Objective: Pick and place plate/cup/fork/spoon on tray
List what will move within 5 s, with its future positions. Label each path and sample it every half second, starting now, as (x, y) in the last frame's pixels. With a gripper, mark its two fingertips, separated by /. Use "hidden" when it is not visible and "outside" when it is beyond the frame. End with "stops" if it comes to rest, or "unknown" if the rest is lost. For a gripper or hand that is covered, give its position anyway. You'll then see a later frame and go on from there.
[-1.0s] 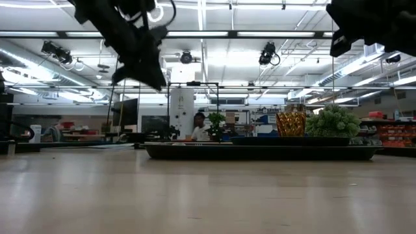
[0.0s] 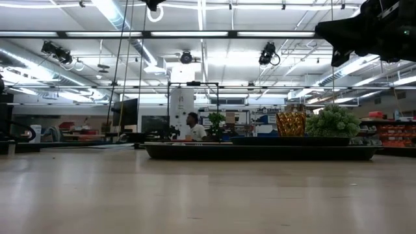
robot's left gripper: outside outside outside (41, 6)/(37, 4) (52, 17)/(49, 15) stops

